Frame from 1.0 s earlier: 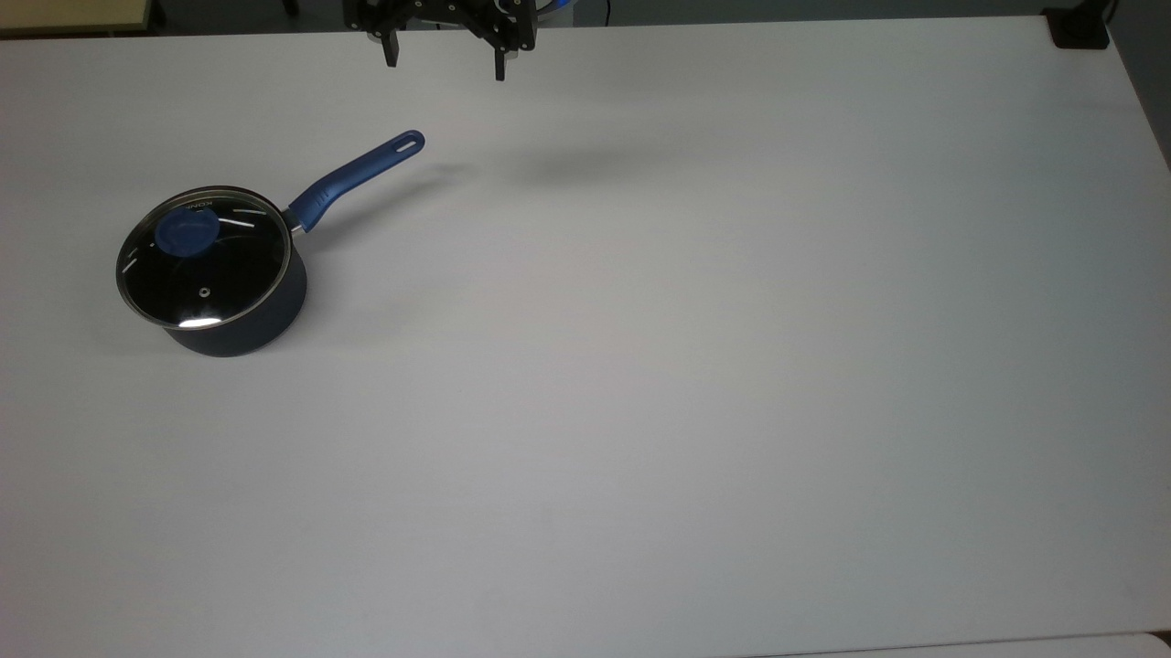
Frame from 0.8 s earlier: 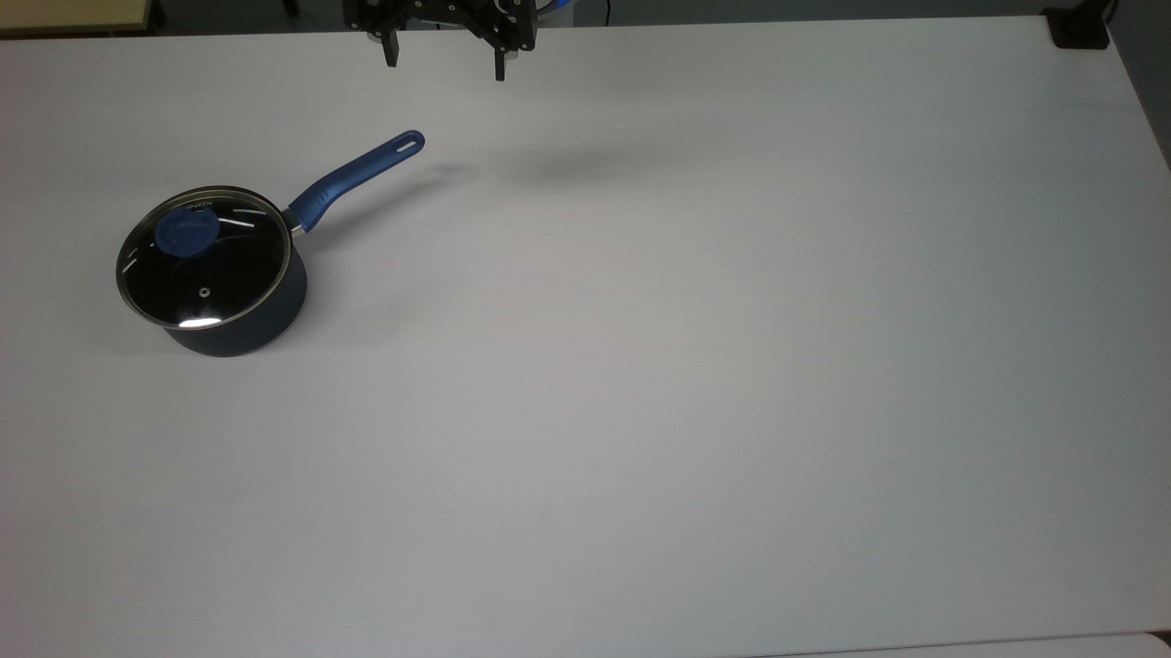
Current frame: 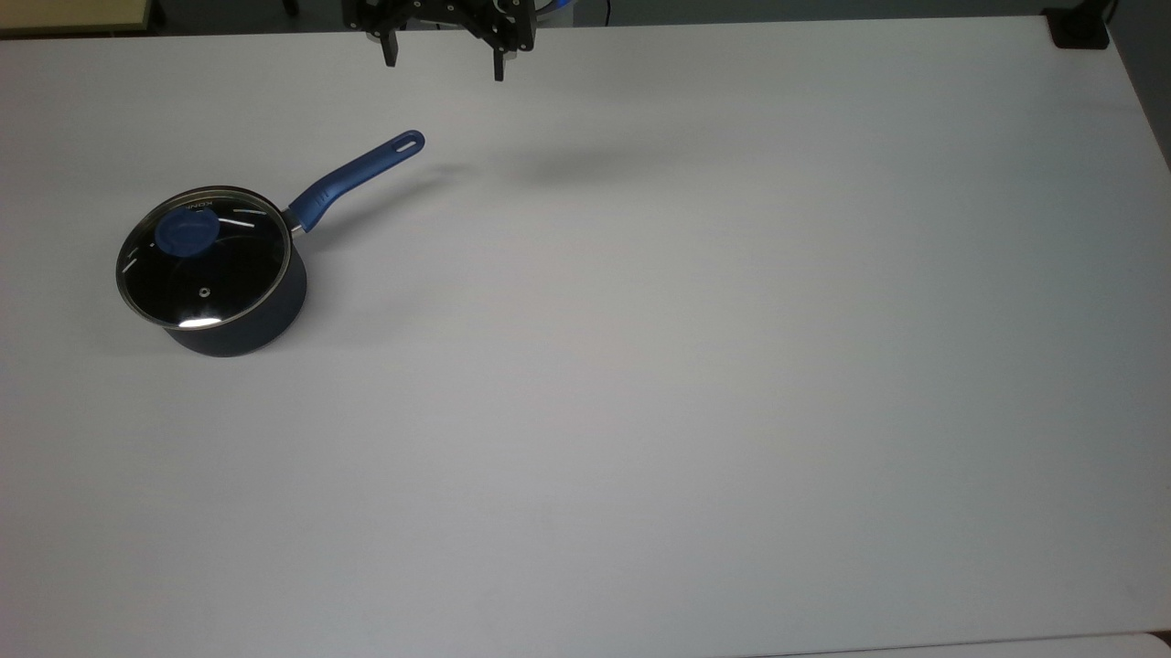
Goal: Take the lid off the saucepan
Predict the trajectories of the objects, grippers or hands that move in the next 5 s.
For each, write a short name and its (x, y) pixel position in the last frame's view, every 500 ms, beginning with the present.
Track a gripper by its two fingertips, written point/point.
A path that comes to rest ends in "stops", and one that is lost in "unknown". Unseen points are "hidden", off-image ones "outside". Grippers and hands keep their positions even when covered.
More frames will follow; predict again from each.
glass lid with blue knob: (203, 256) (203, 256) (203, 256) (203, 256) (203, 256) (203, 256) (203, 256) (209, 256) (249, 259) (375, 271) (507, 273)
gripper: (398, 59)/(496, 72) (319, 42)/(416, 65) (190, 50)/(278, 86) (174, 126)/(253, 163) (160, 184)/(238, 216) (144, 212)/(226, 236) (148, 225)/(226, 243) (172, 238)/(227, 248) (196, 236)/(252, 244) (325, 259)/(383, 263) (467, 260)/(521, 263)

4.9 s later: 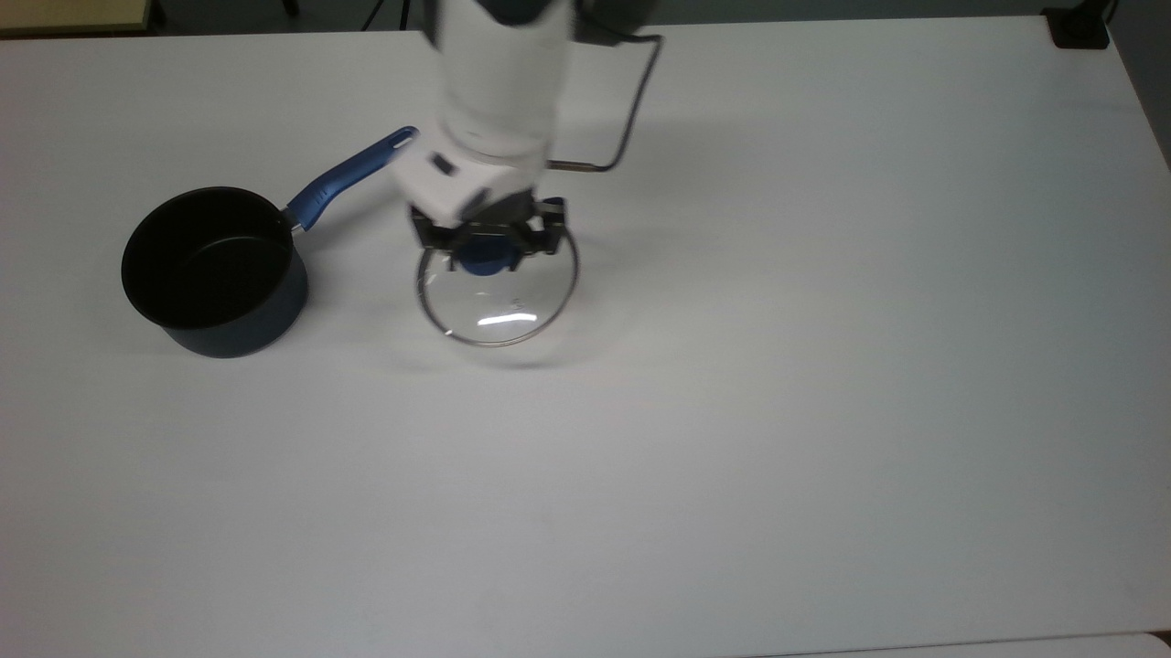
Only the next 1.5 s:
glass lid with blue knob: (498, 276) (545, 261) stops
gripper: (451, 262)/(506, 265) (522, 244)/(569, 243) (517, 236)/(591, 236) (494, 147)/(581, 156)

